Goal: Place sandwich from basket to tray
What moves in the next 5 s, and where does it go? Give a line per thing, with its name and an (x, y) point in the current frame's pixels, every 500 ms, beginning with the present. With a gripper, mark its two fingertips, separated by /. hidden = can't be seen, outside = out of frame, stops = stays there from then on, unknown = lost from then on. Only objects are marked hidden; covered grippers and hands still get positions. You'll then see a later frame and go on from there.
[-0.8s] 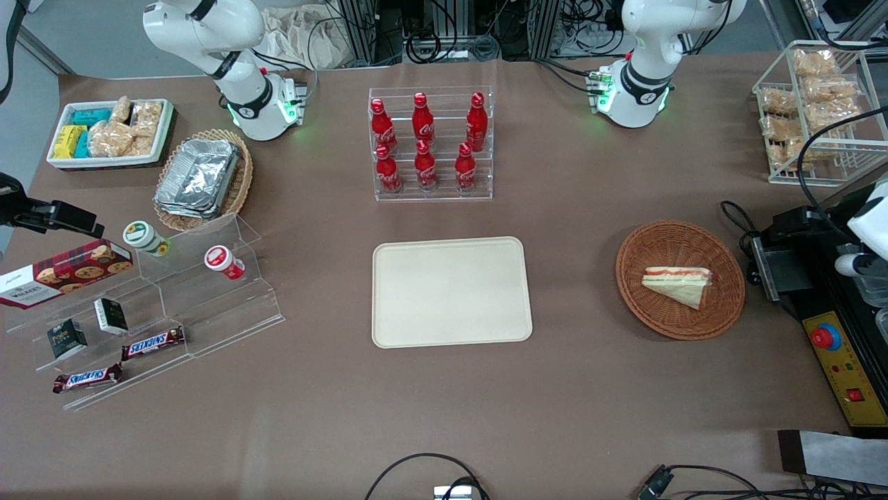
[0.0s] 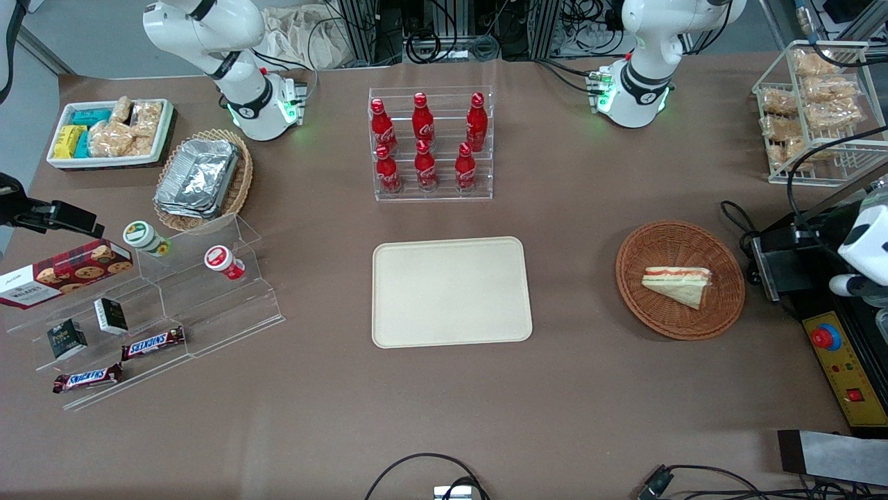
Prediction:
wrapped triangular sandwich: (680, 285) (680, 285) (680, 285) (680, 285) (680, 285) (680, 285) (680, 285) (681, 286) (682, 288) (691, 284) (591, 285)
gripper: (763, 247)/(816, 244) (757, 256)/(807, 250) (766, 253)/(818, 247) (765, 252)/(817, 246) (764, 252)/(816, 246) (743, 278)/(789, 266) (707, 308)/(737, 283) (686, 298)/(710, 270) (684, 299)/(696, 284) (702, 295)/(711, 287) (598, 293)/(607, 290)

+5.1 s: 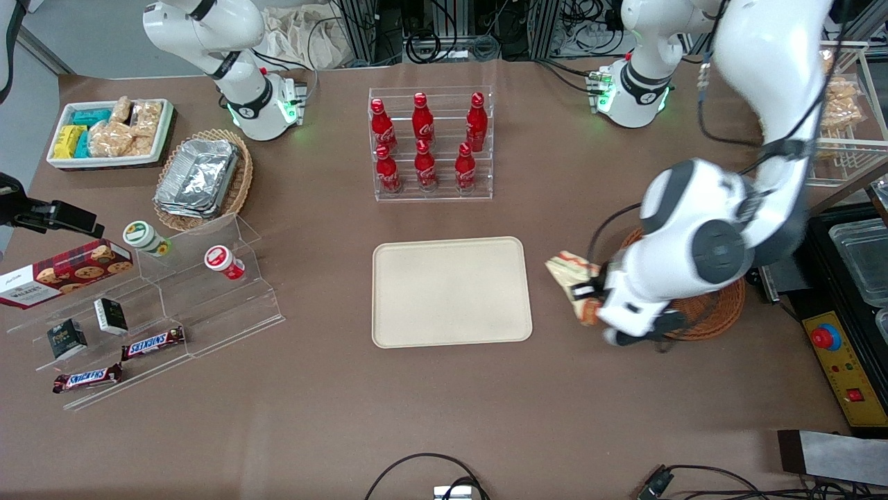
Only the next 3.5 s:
wrapped triangular sandwich: (576, 285) (509, 278) hidden (506, 279) stops
gripper: (579, 292)/(588, 289) (502, 283)/(511, 282) (493, 284)/(516, 284) (492, 291)/(531, 290) (560, 291)/(605, 283) (607, 259)/(652, 250) (681, 250)/(728, 238) (762, 229)/(812, 219)

